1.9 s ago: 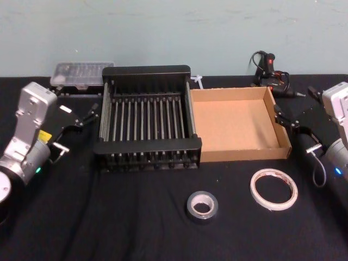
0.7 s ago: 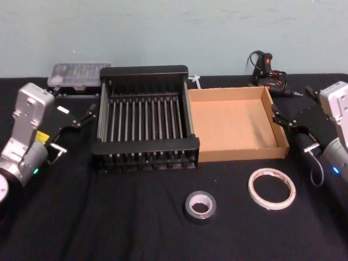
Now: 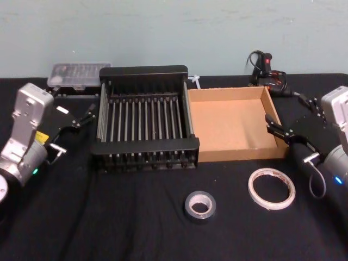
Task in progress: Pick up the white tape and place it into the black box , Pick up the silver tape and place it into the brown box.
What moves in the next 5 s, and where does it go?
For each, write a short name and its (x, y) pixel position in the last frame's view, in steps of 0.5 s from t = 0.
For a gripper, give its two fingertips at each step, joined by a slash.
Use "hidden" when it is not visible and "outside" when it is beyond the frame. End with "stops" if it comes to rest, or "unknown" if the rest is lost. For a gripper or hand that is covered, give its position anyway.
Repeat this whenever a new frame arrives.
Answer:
white tape roll: (272, 189) (272, 189) (272, 189) (272, 189) (272, 189) (273, 189) (273, 189) (275, 190) (281, 191) (279, 189) (274, 176)
robot's right gripper: (270, 115)/(302, 99) (273, 129)/(304, 113) (276, 152)/(306, 136) (281, 171)/(310, 155) (281, 182)/(309, 168) (279, 184)/(306, 170) (280, 183)/(305, 170) (286, 180)/(300, 173) (293, 178)/(296, 177) (290, 176)/(293, 175) (286, 160)/(289, 158)

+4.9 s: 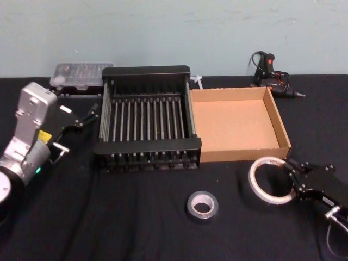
white tape roll: (273, 181) (278, 158) (272, 147) (263, 135) (242, 120) (217, 106) (197, 97) (180, 94) (169, 94) (165, 97) (166, 114)
robot's right gripper: (285, 164)/(288, 163) (292, 143)/(295, 141) (290, 136)/(293, 134) (280, 122)/(284, 121) (257, 106)/(260, 104) (230, 93)/(234, 91) (212, 82)/(215, 80) (195, 81)/(199, 79) (184, 80)/(187, 78) (178, 82)/(181, 80) (174, 83)/(183, 77)

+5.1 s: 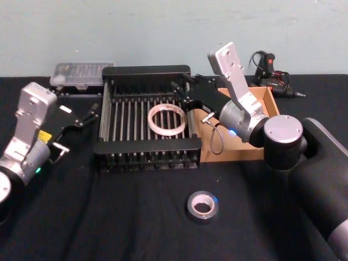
robot's right gripper: (174, 83)/(183, 77) (168, 87)/(189, 73) (169, 88)/(194, 72) (175, 91)/(201, 75) (187, 95)/(214, 79) (205, 105)/(233, 89) (212, 124)/(241, 105) (213, 154)/(241, 133) (205, 179)/(231, 157) (199, 188)/(224, 166) (197, 194)/(221, 171)

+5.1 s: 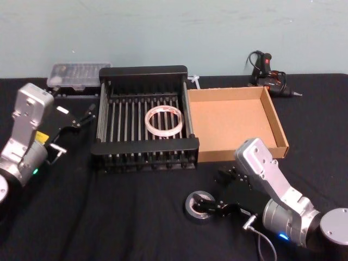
silver tape roll: (200, 207) (200, 207) (202, 205) (204, 202) (206, 200) (208, 190) (209, 181) (210, 172) (222, 153) (234, 138) (251, 127)
robot's right gripper: (197, 195)/(221, 172) (197, 198)/(221, 175) (198, 197)/(220, 176) (204, 191)/(215, 181) (209, 188)/(212, 184) (209, 186)/(213, 182) (209, 177)/(213, 173) (214, 160)/(218, 156) (226, 143)/(231, 140) (242, 127)/(247, 124) (260, 117)/(265, 115)

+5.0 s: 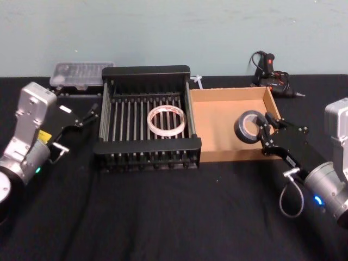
silver tape roll: (251, 127) (254, 118) (246, 117) (238, 115) (234, 114) (234, 116) (233, 127) stops
robot's right gripper: (260, 117)/(265, 115) (265, 109)/(270, 107) (255, 108)/(260, 107) (247, 107)/(252, 105) (242, 105)/(247, 103) (243, 105)/(248, 103) (237, 106)/(252, 100) (230, 107)/(259, 97) (229, 109)/(260, 98) (236, 114)/(269, 103) (240, 118)/(274, 108)

